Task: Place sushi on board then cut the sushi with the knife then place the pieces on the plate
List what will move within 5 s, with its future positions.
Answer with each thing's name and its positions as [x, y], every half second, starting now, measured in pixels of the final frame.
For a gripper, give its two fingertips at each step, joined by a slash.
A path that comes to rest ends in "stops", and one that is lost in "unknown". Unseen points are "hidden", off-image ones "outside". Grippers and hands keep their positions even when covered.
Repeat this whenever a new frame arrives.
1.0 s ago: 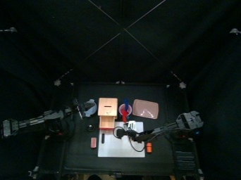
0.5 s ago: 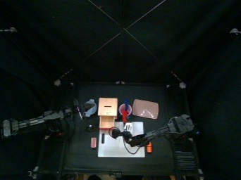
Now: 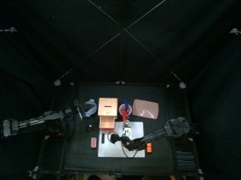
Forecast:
dark green sushi roll: [125, 121] [125, 121] [125, 121] [125, 121] [125, 121] [123, 135] [121, 142] [121, 142] [122, 141] stops
robot's right gripper: [125, 137]/[126, 129] [128, 134]/[132, 126] [129, 124]/[134, 119] [128, 122]/[135, 119] [124, 123]/[130, 120] [121, 139]/[126, 134] [123, 139]/[129, 135] [119, 141]/[127, 141] [118, 141]/[126, 142] [121, 139]/[128, 140] [121, 139]/[128, 138]

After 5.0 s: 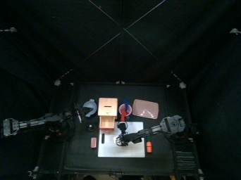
robot's left gripper: [92, 109]/[92, 109] [92, 109]/[92, 109] [92, 108]/[92, 108] [92, 105]/[92, 105] [92, 103]/[92, 103] [92, 102]/[92, 102] [92, 102]/[92, 102] [92, 102]/[92, 102] [92, 103]/[92, 103] stops
robot's right gripper: [121, 139]/[128, 138] [119, 137]/[128, 135] [124, 143]/[130, 136] [138, 126]/[143, 118] [144, 124]/[148, 117] [148, 128]/[150, 119] [141, 119]/[144, 111] [137, 113]/[140, 105] [128, 118]/[131, 110] [121, 123]/[124, 115] [123, 119]/[126, 112]

